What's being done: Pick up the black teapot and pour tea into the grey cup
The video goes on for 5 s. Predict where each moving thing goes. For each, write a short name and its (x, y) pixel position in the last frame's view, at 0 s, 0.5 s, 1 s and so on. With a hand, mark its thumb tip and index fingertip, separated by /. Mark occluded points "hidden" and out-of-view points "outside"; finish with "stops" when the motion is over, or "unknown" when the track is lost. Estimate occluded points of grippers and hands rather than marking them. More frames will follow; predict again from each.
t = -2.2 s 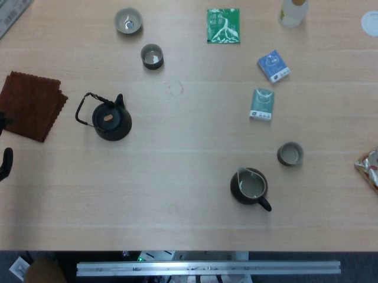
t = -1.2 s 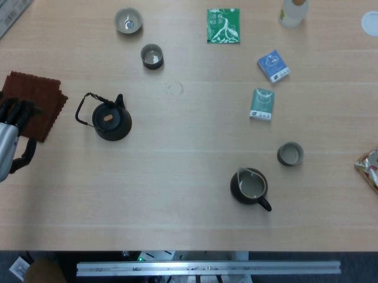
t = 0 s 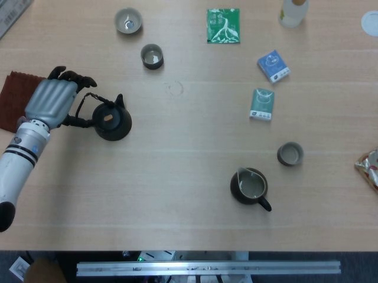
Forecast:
black teapot: (110, 119) (110, 119) (110, 119) (110, 119) (114, 115) (118, 111) (118, 111) (119, 113) (121, 118) (121, 122) (121, 123)
left robot hand: (94, 123)/(95, 85) (94, 124)/(92, 90) (88, 124)/(92, 73) (83, 126)/(93, 76) (88, 114)/(100, 66) (89, 109)/(101, 62) (93, 114)/(101, 71) (104, 115)/(109, 78) (109, 122)/(118, 89) (113, 135)/(125, 101) (113, 138)/(127, 101)

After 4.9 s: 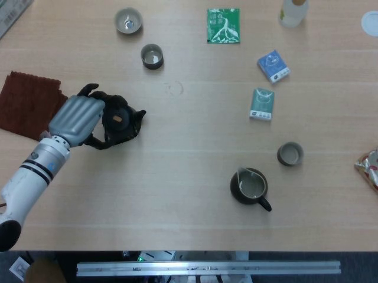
left robot hand: (113, 142)/(126, 106) (112, 122)/(132, 83) (125, 125)/(145, 78) (112, 130)/(138, 80) (117, 139)/(125, 117) (120, 150)/(104, 117) (123, 157)/(112, 127) (125, 159)/(114, 130) (129, 162)/(119, 136) (132, 163)/(120, 137) (129, 158)/(119, 135)

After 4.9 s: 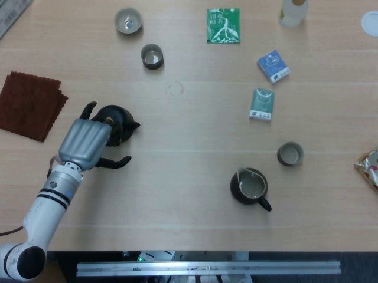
black teapot: (115, 125) (115, 125) (115, 125) (115, 125) (115, 127) (116, 130) (117, 133) (112, 143) (92, 126) (82, 122) (75, 121)
left robot hand: (130, 157)/(119, 134) (126, 160)/(117, 138) (125, 163)/(116, 141) (126, 167)/(116, 144) (127, 168)/(116, 150) (129, 164)/(112, 155) (133, 152)/(108, 153) (98, 138)/(99, 131) (84, 129)/(77, 121) (80, 125)/(75, 117) (74, 125)/(71, 116)

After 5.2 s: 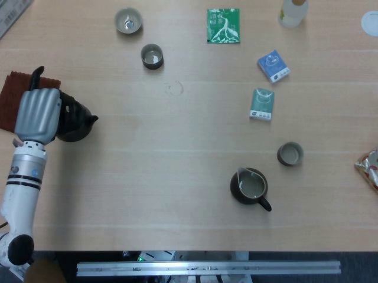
black teapot: (73, 121) (74, 121) (73, 125) (70, 128) (66, 130) (62, 131) (61, 132) stops
small grey cup: (290, 154) (290, 154) (290, 154) (290, 154) (290, 154) (289, 152) (288, 150) (289, 150) (291, 150) (293, 149) (292, 147)
left robot hand: (71, 125)/(70, 116) (72, 127)/(72, 118) (72, 130)/(71, 121) (69, 133)/(67, 123) (64, 134)/(63, 124) (60, 135)/(60, 125) (58, 136)/(57, 126) stops
right robot hand: outside (352, 144)/(337, 120) (324, 161)/(304, 137) (309, 168)/(288, 142) (298, 168)/(278, 145) (295, 167)/(277, 146) (290, 163)/(274, 147) (288, 162)/(275, 148) (287, 161)/(277, 151) (286, 160)/(278, 151) (284, 158)/(278, 149)

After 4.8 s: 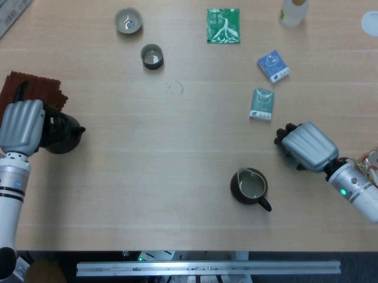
black teapot: (60, 133) (60, 133) (58, 131) (56, 130) (54, 129) (51, 129) (46, 131) (45, 134) (44, 136) (45, 135) (47, 133)
small grey cup: (294, 147) (291, 146) (267, 139) (232, 132) (198, 128) (184, 126) (177, 124) (175, 124) hidden hidden hidden
left robot hand: (57, 136)/(57, 126) (56, 136)/(56, 126) (55, 135)/(55, 125) (52, 134)/(52, 124) (51, 133)/(51, 123) (47, 134)/(47, 124) (43, 137)/(42, 127) (41, 139)/(40, 129) (40, 141)/(39, 131) (40, 140)/(39, 130) (42, 138)/(41, 128)
right robot hand: (286, 159)/(279, 150) (282, 157)/(276, 148) (258, 153)/(251, 143) (224, 147)/(216, 135) (193, 143)/(182, 131) (178, 140)/(168, 129) (168, 140)/(161, 129) (166, 141)/(159, 130) (165, 143)/(156, 132) (162, 142)/(153, 134) (167, 132)/(161, 126)

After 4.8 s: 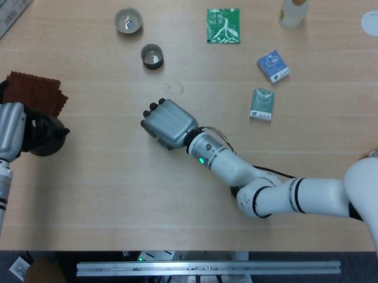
black teapot: (45, 134) (50, 131) (59, 130) (66, 126) (84, 121) (104, 117) (121, 113) (133, 109) (141, 108) (145, 109) (146, 109)
left robot hand: (40, 139)/(40, 129) (45, 137)/(44, 127) (56, 135)/(56, 125) (66, 132)/(67, 122) (86, 126)/(90, 118) (109, 123)/(115, 115) (129, 120)/(135, 112) (142, 117)/(148, 109) (149, 118)/(156, 110) (154, 120)/(162, 113) (155, 121)/(164, 115)
right robot hand: (159, 140)/(151, 134) (180, 119)/(176, 114) (273, 106)/(269, 99) (354, 105)/(351, 96) outside outside outside outside outside outside outside

